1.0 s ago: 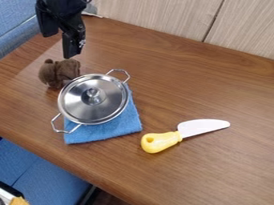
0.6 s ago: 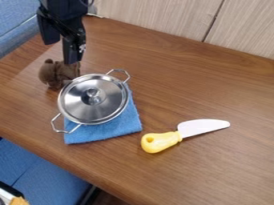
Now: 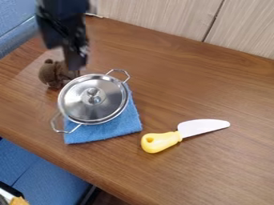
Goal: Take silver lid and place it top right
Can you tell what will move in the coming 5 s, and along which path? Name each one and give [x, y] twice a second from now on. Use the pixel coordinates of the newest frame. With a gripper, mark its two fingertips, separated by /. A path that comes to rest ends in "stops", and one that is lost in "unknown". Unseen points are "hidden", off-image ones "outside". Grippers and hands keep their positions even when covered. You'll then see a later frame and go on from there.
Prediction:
silver lid: [93, 98] [93, 98] [93, 98] [93, 97] [92, 96] [92, 95] [124, 64] [169, 47] [205, 49] [214, 53] [214, 58]
black robot gripper: [55, 46]/[76, 68] [78, 77]/[94, 103] [83, 82]/[98, 110] [84, 84]/[96, 106] [84, 85]/[94, 102] [85, 87]/[92, 98] [118, 57]/[124, 66] [162, 41]/[168, 50] [199, 43]/[204, 51] [207, 48]/[214, 58] [206, 51]/[217, 66]

